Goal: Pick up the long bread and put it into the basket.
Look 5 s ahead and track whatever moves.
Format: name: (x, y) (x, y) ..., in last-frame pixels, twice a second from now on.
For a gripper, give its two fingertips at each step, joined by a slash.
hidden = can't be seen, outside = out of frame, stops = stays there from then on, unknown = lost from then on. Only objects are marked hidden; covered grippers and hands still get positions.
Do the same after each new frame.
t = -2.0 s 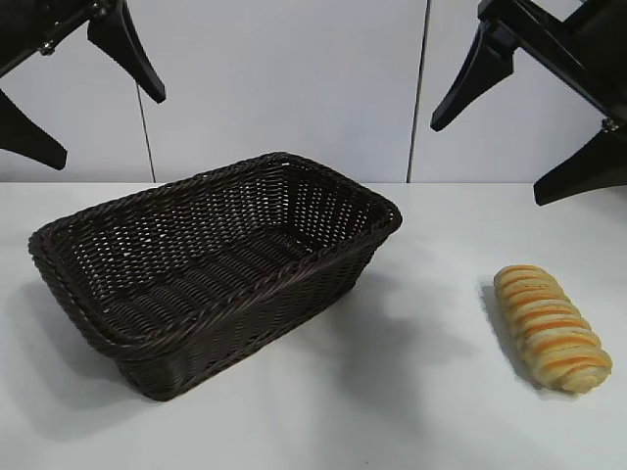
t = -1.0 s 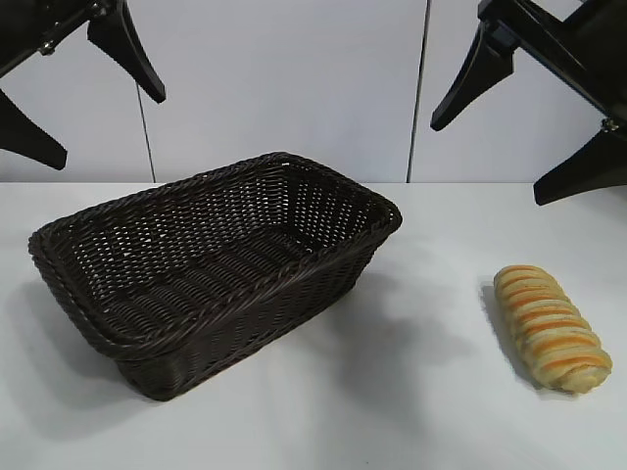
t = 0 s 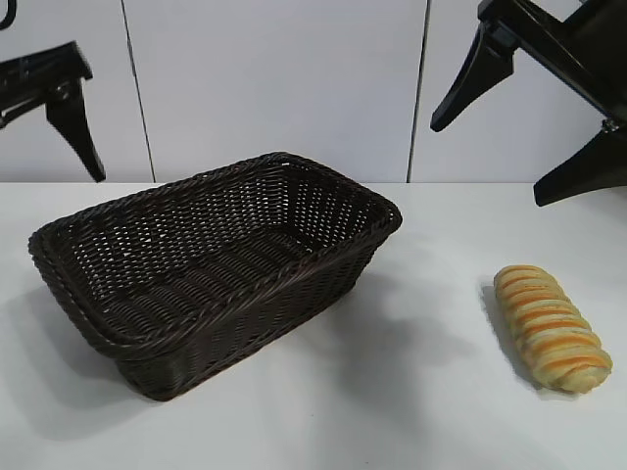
dark wicker basket: (214, 271) (214, 271) (217, 272) (239, 276) (249, 272) (269, 226) (274, 254) (274, 276) (273, 284) stops
left gripper: (101, 179)/(0, 235) (133, 243)/(27, 306) (139, 281)/(47, 337) (108, 318)/(81, 322) (112, 289)/(85, 293) (134, 228)/(107, 232) (158, 245)/(116, 252) (184, 256)/(105, 270) (164, 213)/(71, 236) (60, 103)/(0, 123) outside

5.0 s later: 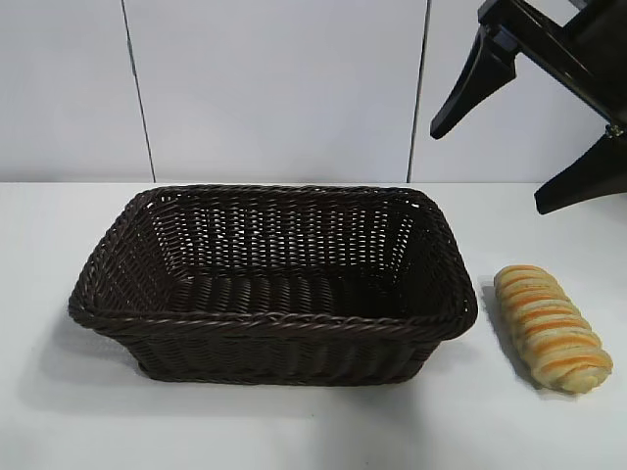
long striped bread: (551, 329) (551, 329) (551, 329) (551, 329) (551, 329) (551, 329) (551, 329) (552, 325) (558, 306) (565, 288) (559, 185)
right gripper: (434, 135)/(538, 208) (434, 136)/(537, 205) (434, 138)/(537, 205) (434, 138)/(537, 205) (445, 149)/(549, 208) (489, 191)/(592, 226) (550, 252)/(625, 263) (520, 285)/(619, 281) (537, 281)/(603, 276) (555, 276)/(587, 270) (548, 172)/(579, 166)

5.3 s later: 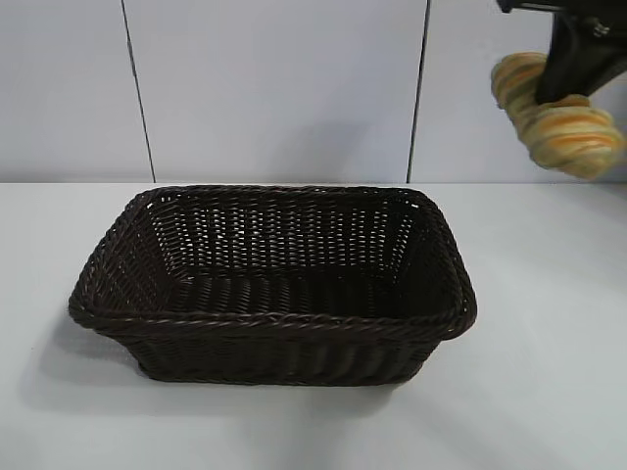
long striped bread: (555, 117) (404, 148) (295, 192) (278, 258) (278, 270) (280, 280) stops
right gripper: (543, 102)/(574, 96) (398, 143)/(420, 132) (294, 195)/(308, 178) (276, 259)/(290, 242) (268, 265)/(292, 240) (265, 227)/(323, 189) (327, 158)/(409, 120) (398, 109)/(487, 79) outside outside outside

